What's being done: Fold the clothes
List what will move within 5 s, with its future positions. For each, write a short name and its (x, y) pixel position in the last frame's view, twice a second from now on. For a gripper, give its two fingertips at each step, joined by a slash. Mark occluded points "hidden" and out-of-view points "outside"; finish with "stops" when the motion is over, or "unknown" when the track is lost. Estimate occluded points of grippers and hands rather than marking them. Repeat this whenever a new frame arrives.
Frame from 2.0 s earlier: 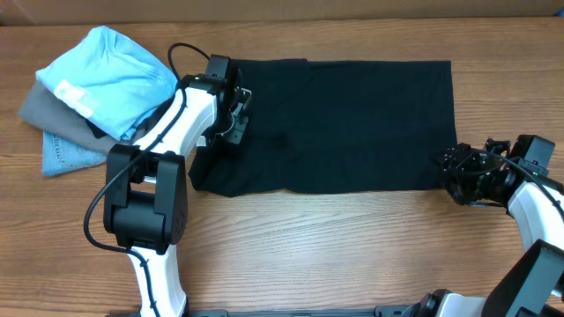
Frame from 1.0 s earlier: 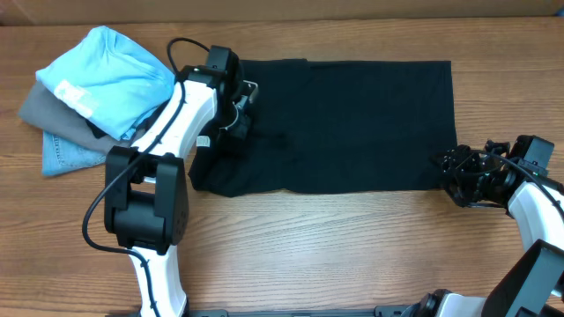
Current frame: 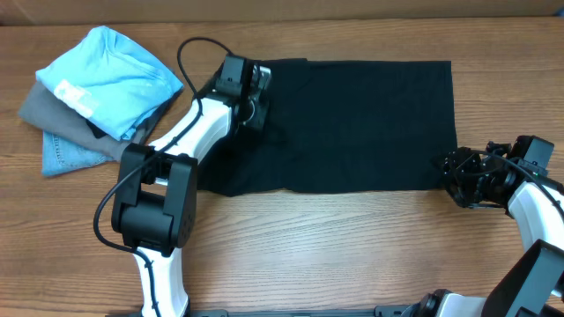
robot's left gripper: (254, 108)/(258, 109) (250, 132)/(250, 132) (255, 137)/(255, 137) (253, 119)/(254, 120) (261, 120)/(261, 120) (268, 118)/(269, 118) (250, 106)/(255, 107) (210, 145)/(216, 145) (219, 166)/(222, 166) (199, 155)/(219, 155) (188, 162)/(207, 161)
robot's right gripper: (431, 160)/(441, 181) (431, 160)/(441, 181) (431, 161)/(442, 181) (431, 161)/(442, 181) (431, 161)/(442, 181) (431, 160)/(442, 181) (432, 162)/(443, 182) (438, 164)/(450, 184) (442, 165)/(454, 185) stops

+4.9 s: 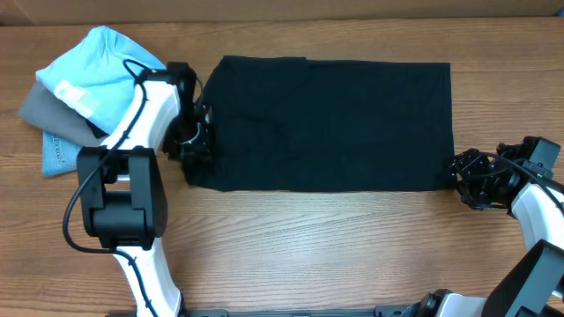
black T-shirt: (325, 126) (323, 126) (318, 127) (316, 129) (316, 133) (316, 137) (316, 139) stops
robot's left gripper: (190, 162)/(210, 161) (190, 176)/(204, 175) (191, 175)/(192, 175) (180, 176)/(181, 176) (180, 176)/(181, 176) (178, 177)/(179, 177) (166, 178)/(176, 177) (168, 157)/(184, 156) (233, 115)/(255, 126) (261, 125)/(279, 138) (265, 128)/(277, 136)
robot's right gripper: (443, 163)/(455, 183) (444, 159)/(457, 180) (447, 154)/(460, 176) (436, 166)/(450, 183) (431, 182)/(442, 195) (436, 209)/(436, 210) (438, 215)/(438, 215) (441, 199)/(449, 211) (453, 167)/(462, 180) stops

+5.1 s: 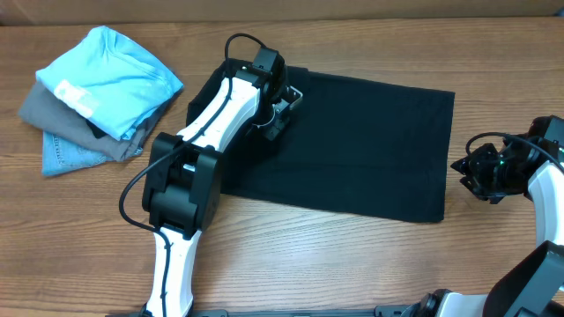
robot's left gripper: (266, 128)/(277, 136) (275, 131)/(275, 131) (275, 120)/(279, 122) (273, 130)/(287, 138) (272, 133)/(277, 136) (276, 123)/(276, 123) (269, 113)/(281, 120) (267, 115)/(284, 124) (247, 119)/(264, 126) (248, 131)/(265, 138) (249, 131)/(266, 137)
robot's right gripper: (452, 167)/(461, 180) (452, 168)/(461, 180) (452, 168)/(461, 180) (452, 168)/(461, 180) (452, 168)/(461, 180) (452, 167)/(461, 180) (452, 167)/(461, 180) (448, 154)/(459, 166) (438, 163)/(451, 174) (435, 165)/(446, 175) (430, 166)/(439, 174)

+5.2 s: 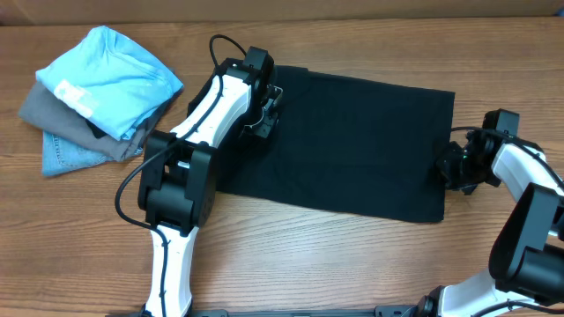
robot's left gripper: (249, 131)/(266, 137) (249, 130)/(267, 137) (249, 129)/(267, 136) (248, 129)/(268, 136) (248, 129)/(268, 136) (248, 128)/(269, 135) (249, 124)/(268, 131) (261, 69)/(281, 77) (258, 102)/(277, 109) (263, 106)/(269, 108) (265, 98)/(266, 98)
robot's right gripper: (430, 171)/(435, 176) (435, 180)/(435, 180) (450, 178)/(450, 178) (447, 180)/(456, 189) (436, 203)/(446, 213) (449, 228)/(450, 229) (458, 172)/(466, 182) (463, 133)/(473, 145) (461, 135)/(472, 147) (462, 136)/(472, 148) (466, 129)/(477, 141)

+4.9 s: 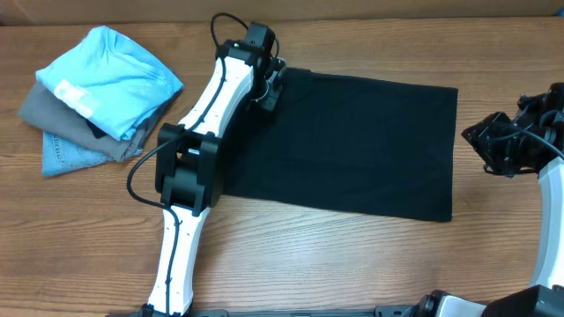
black T-shirt: (323, 141) (323, 141) (323, 144) (323, 144) (323, 144) (323, 144) (323, 144) (324, 143) (324, 142) (321, 147) (315, 154)
robot's left gripper: (265, 104)/(266, 104) (261, 83)/(261, 83) (255, 80)/(255, 80) (253, 74)/(253, 74) (251, 80)/(251, 80) (251, 79)/(251, 79) (251, 79)/(251, 79) (250, 81)/(251, 81) (249, 85)/(249, 85) (239, 82)/(239, 82) (224, 102)/(224, 102)
robot's right gripper: (463, 134)/(474, 146) (478, 90)/(493, 103) (466, 85)/(480, 97) (452, 104)/(465, 118) (454, 82)/(468, 93) (450, 85)/(467, 99) (447, 92)/(451, 95) (456, 82)/(456, 82) (455, 92)/(456, 92) (464, 106)/(464, 106) (463, 132)/(463, 133)

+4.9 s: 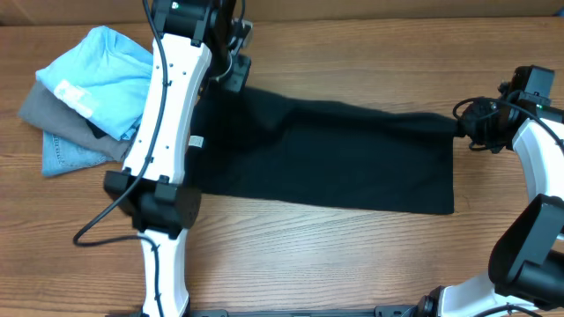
black T-shirt: (316, 152) (312, 160) stops
robot's left gripper: (227, 90)/(227, 90) (217, 135)/(217, 135) (210, 148)/(211, 148) (211, 148)/(211, 148) (210, 145)/(212, 145) (214, 168)/(220, 169) (205, 147)/(219, 149) (189, 169)/(211, 168) (200, 187)/(215, 185) (209, 186)/(209, 186) (205, 166)/(216, 166)
robot's right gripper: (464, 127)/(464, 127) (458, 160)/(458, 160) (456, 170)/(475, 184) (453, 164)/(473, 179) (448, 172)/(464, 185) (447, 171)/(463, 184) (443, 165)/(461, 181) (447, 164)/(464, 181) stops

